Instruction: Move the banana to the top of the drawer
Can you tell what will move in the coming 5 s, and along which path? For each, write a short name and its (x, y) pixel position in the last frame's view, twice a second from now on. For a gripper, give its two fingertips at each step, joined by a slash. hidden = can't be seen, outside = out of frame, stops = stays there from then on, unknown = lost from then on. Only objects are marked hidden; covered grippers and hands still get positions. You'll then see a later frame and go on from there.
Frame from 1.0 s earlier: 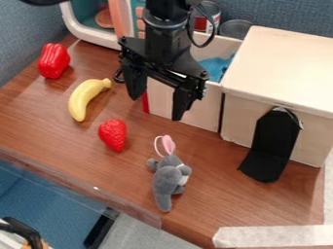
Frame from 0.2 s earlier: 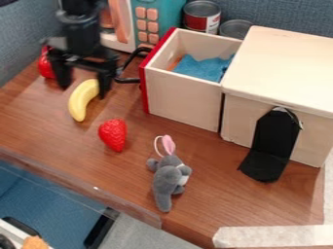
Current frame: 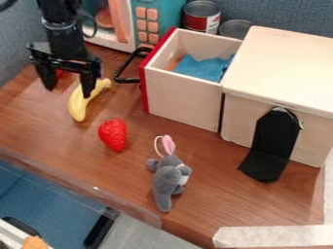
yellow toy banana: (85, 96) (76, 94) (83, 94) (84, 94) (84, 94) (84, 94) (84, 94) (84, 94) (95, 41) (189, 20) (252, 40)
black robot gripper: (50, 89)/(86, 97) (55, 90)/(89, 96) (67, 98)/(95, 102) (77, 53)/(92, 53) (73, 73)/(97, 73) (69, 93)/(103, 92) (69, 99)/(101, 98) (70, 102)/(97, 101) (77, 49)/(108, 44) (173, 28)/(205, 29) (232, 47)/(267, 52)

